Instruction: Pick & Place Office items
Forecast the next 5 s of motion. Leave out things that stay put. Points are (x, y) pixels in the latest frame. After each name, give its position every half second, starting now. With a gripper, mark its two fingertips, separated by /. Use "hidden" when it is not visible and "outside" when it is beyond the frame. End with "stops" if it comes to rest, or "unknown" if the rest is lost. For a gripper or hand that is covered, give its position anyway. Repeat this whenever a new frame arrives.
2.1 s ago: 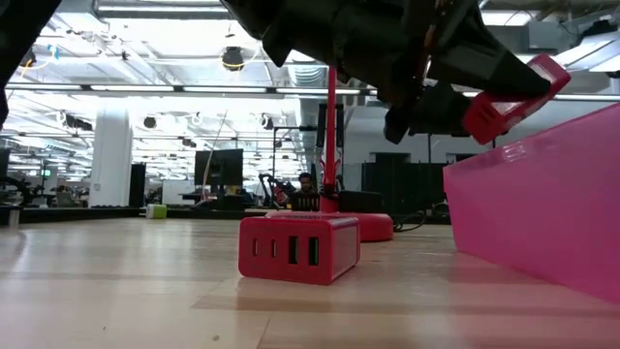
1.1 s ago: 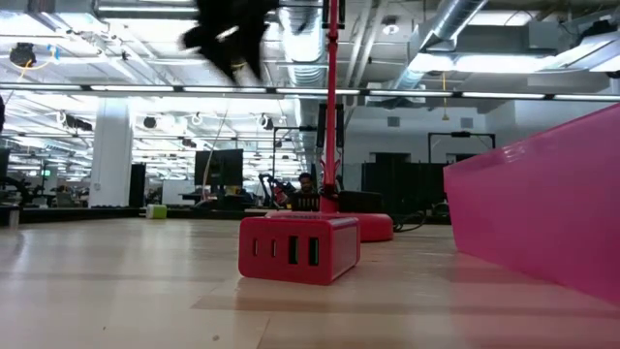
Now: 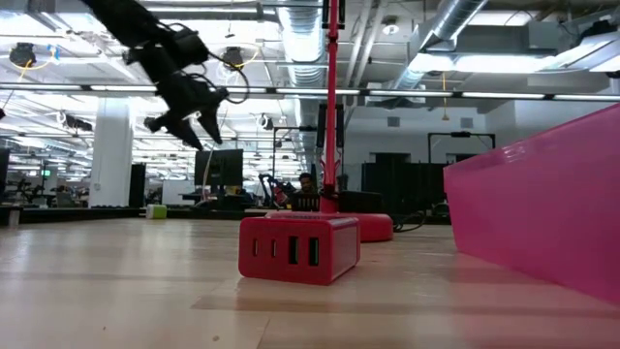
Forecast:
green and white charger: (156, 211) (156, 211) (157, 211) (160, 211) (163, 211) (162, 211) (169, 195) (157, 155) (130, 107) (393, 83) (490, 86)
robot's left gripper: (203, 149)/(219, 143) (168, 169)/(173, 173) (157, 182)/(166, 185) (155, 198)/(165, 200) (152, 209)/(163, 211) (161, 211)/(171, 213) (156, 206)/(162, 206) (159, 151)/(161, 143) (101, 121)/(84, 98) (417, 87)/(420, 60) (486, 104)/(497, 79)

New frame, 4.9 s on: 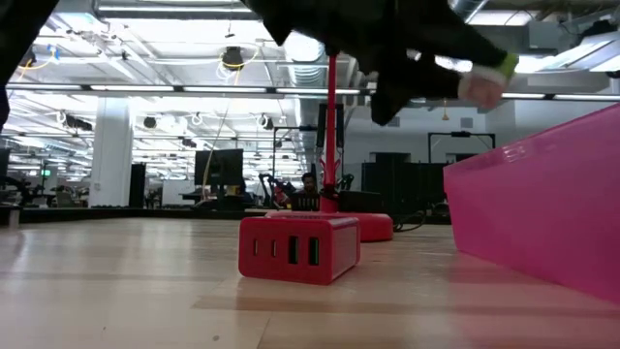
green and white charger: (488, 80) (495, 112) hidden hidden hidden hidden hidden hidden hidden hidden hidden
red four-port USB charger: (299, 249) (299, 249) (299, 249) (299, 249) (299, 249) (299, 249) (300, 247) (281, 241) (322, 255) (322, 255) (332, 254)
robot's left gripper: (484, 87)/(495, 61) (495, 132)/(509, 109) (486, 144)/(509, 109) (390, 105)/(397, 55) (231, 88)/(244, 15) (277, 175)/(320, 89) (285, 212)/(335, 130) (248, 247)/(298, 181) (261, 214)/(296, 130) (330, 95)/(347, 56) (316, 191)/(346, 163)

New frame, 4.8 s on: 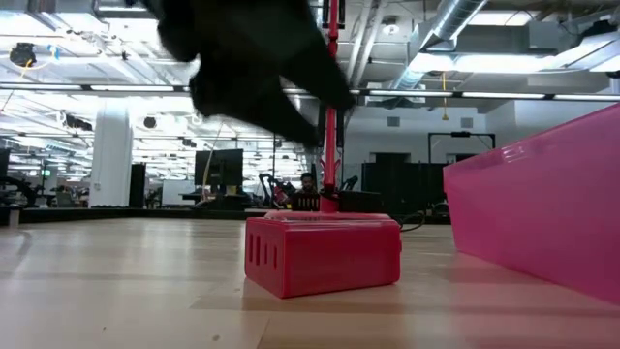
red four-port USB charger: (322, 255) (352, 251) (302, 245) (239, 239) (204, 235) (201, 235) hidden hidden hidden hidden hidden
robot's left gripper: (315, 140)/(343, 104) (338, 237)/(380, 239) (289, 246)/(312, 264) (224, 191)/(242, 187) (205, 235)/(231, 234) (205, 245)/(220, 246) outside outside outside outside outside

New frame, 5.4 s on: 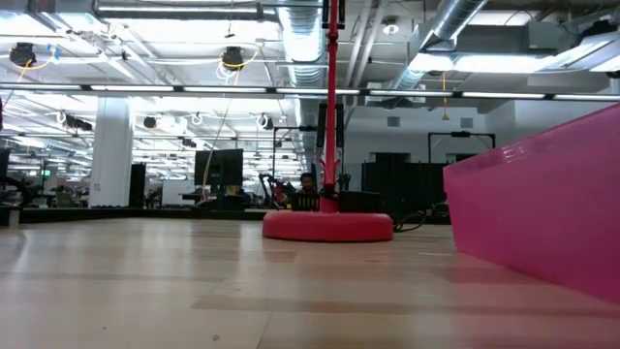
red four-port USB charger: hidden hidden hidden (606, 6) (618, 1) hidden hidden hidden hidden hidden hidden
robot's left gripper: outside (223, 21)/outside (202, 68)/(207, 54) (206, 68)/(214, 58) (195, 63)/(201, 50) (164, 95)/(164, 70) (214, 94)/(211, 71) (168, 74)/(161, 57) (161, 105)/(157, 94) (165, 153)/(165, 149) (162, 172)/(162, 171)
robot's right gripper: outside outside outside outside outside outside/(554, 21) outside outside outside/(518, 6) outside (321, 62)/(324, 107)

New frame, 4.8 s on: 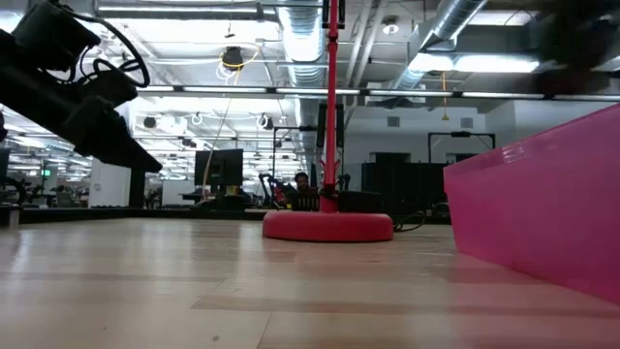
robot's left gripper: (160, 171)/(160, 170) (164, 169)/(165, 167) (168, 164)/(169, 161) (168, 163)/(169, 161) (171, 160)/(172, 157) stops
robot's right gripper: outside (327, 2)/(320, 39) (458, 42)/(439, 69) (525, 77)/(495, 100) (520, 71)/(500, 87) (509, 78)/(497, 89) stops

